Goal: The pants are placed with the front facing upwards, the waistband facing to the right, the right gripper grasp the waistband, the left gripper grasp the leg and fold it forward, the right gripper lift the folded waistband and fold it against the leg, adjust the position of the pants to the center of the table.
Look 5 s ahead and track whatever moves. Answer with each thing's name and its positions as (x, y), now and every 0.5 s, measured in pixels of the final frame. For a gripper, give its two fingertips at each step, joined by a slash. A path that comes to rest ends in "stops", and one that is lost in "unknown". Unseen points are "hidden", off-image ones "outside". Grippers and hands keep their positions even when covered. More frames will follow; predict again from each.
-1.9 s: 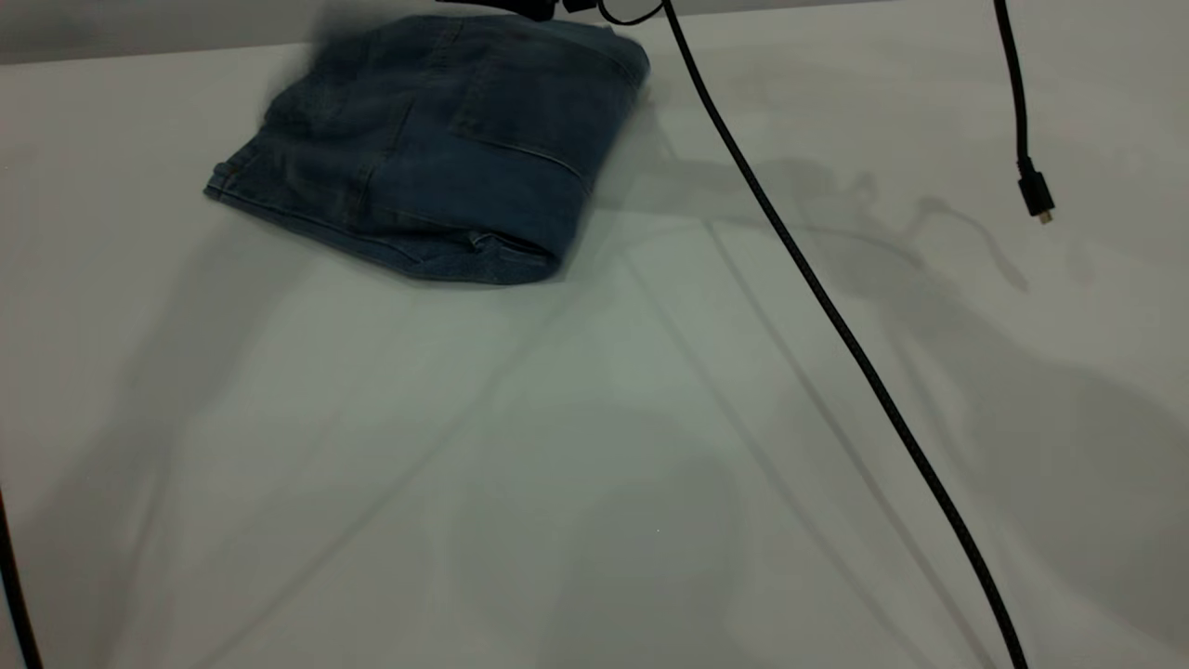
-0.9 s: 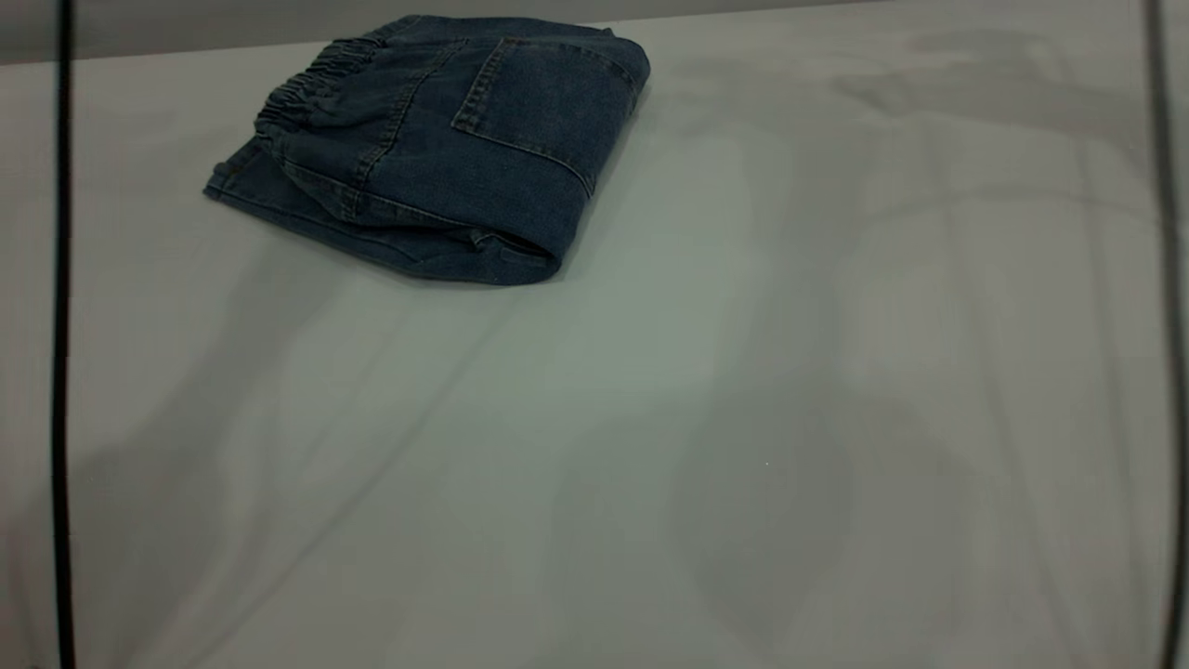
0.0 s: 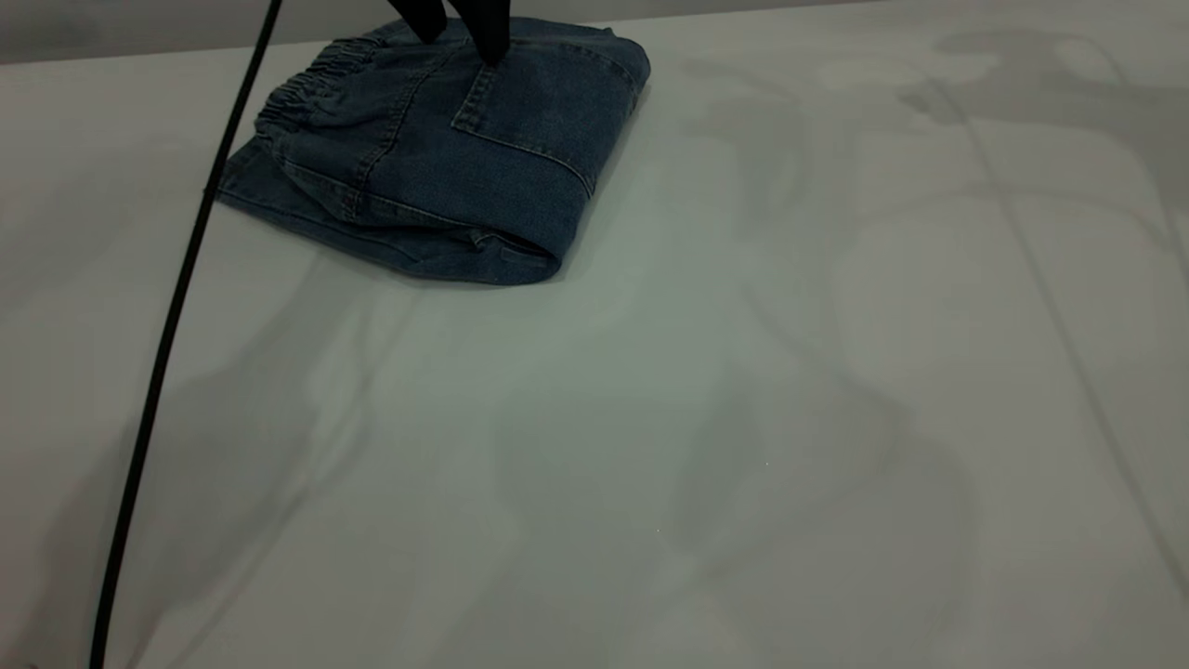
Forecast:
folded blue denim pants: (448, 149) (450, 151) (503, 171) (556, 190) (597, 205) (616, 213) (663, 230) stops
robot's left gripper: (444, 33)/(494, 47) (452, 98)/(497, 114) (464, 134)/(509, 150) (566, 162)/(614, 179) (627, 183)/(683, 197) (637, 191)/(698, 197) (698, 206)/(763, 197) (700, 162)/(767, 154) outside outside outside

